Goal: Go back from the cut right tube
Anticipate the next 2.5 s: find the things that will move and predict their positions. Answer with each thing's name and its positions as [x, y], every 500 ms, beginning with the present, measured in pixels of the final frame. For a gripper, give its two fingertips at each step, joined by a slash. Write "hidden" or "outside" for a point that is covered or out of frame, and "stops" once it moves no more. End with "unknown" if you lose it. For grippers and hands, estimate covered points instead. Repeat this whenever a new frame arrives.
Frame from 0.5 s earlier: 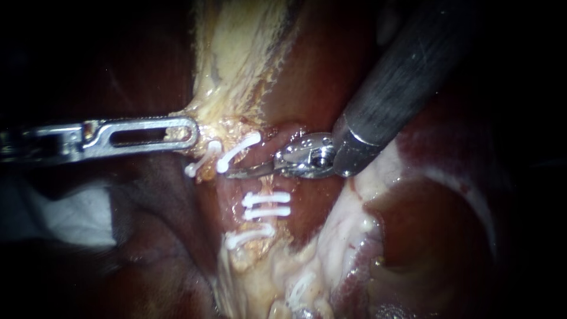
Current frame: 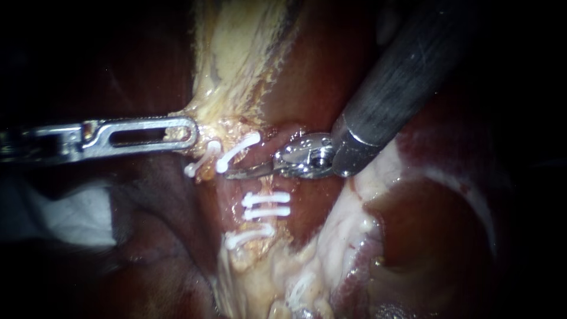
right gripper (scissors): [229, 174]/[225, 176] [237, 162]/[231, 196] [238, 162]/[244, 203] [275, 175]/[286, 220] [331, 165]/[342, 215] [339, 163]/[351, 213]

